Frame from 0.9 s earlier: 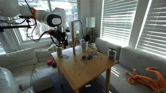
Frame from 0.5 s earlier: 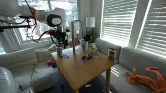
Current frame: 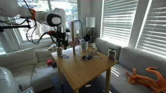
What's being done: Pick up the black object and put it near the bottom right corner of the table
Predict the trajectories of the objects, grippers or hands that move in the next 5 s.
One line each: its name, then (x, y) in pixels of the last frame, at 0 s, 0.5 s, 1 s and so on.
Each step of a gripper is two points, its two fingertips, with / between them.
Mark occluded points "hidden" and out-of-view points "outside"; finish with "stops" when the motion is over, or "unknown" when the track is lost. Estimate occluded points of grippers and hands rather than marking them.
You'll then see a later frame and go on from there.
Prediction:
gripper: (65, 50)/(60, 47) (68, 55)/(63, 53) (71, 55)/(65, 53) (86, 54)/(77, 53) (89, 53)/(80, 51) (89, 53)/(81, 51) (90, 52)/(83, 51) (89, 53)/(84, 52) (85, 56)/(80, 54) (86, 57)/(81, 55) (86, 58)/(81, 56)

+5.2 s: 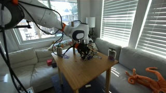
small black object: (84, 57) (85, 59) (86, 61) (87, 63) (85, 67) (78, 69) (76, 71) (76, 74) (76, 78) (77, 81) (77, 82)
gripper: (85, 58)/(81, 56) (85, 58)/(82, 57) (85, 56)/(83, 56) (89, 63)/(87, 62) (87, 68)/(86, 67) (77, 71)/(76, 69) (78, 71)/(77, 69) (77, 75)/(77, 72) (76, 80)/(77, 77) (76, 83)/(78, 80) (75, 85)/(79, 78)

